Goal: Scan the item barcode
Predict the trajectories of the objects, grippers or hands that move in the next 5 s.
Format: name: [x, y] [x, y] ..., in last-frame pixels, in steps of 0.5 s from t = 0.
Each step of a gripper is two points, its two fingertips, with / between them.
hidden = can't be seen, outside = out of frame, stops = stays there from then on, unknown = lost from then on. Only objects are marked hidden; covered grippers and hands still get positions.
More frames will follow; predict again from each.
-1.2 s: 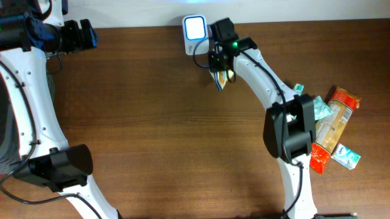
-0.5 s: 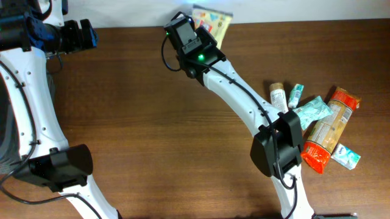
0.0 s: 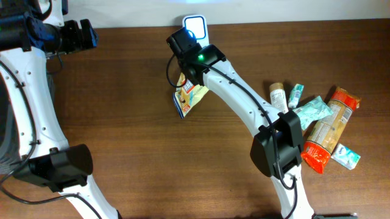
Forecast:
yellow snack bag: [193, 89] [193, 89] [193, 89] [210, 98] [238, 106] [249, 106] stops
robot's left gripper: [65, 44]/[97, 36] [65, 44]/[97, 36] [65, 44]/[97, 36] [65, 44]/[97, 36] [65, 44]/[97, 36] [65, 44]/[97, 36] [65, 44]/[97, 36] [65, 44]/[97, 36] [65, 44]/[97, 36] [63, 51]/[96, 42] [72, 77]/[109, 76]
robot's right gripper: [198, 66]/[201, 63] [183, 91]/[198, 87] [221, 87]/[239, 85] [170, 85]/[188, 79] [231, 92]/[252, 90] [225, 59]/[261, 43] [317, 56]/[371, 54] [295, 104]/[334, 103] [274, 132]/[306, 129] stops

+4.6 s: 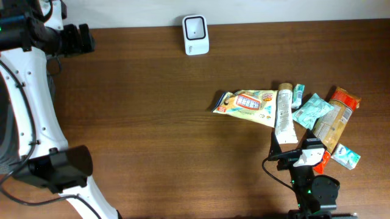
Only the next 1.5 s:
robot's left gripper: [61, 49]/[94, 41] [82, 105]/[117, 104] [97, 142]/[129, 142] [102, 137]/[136, 140]

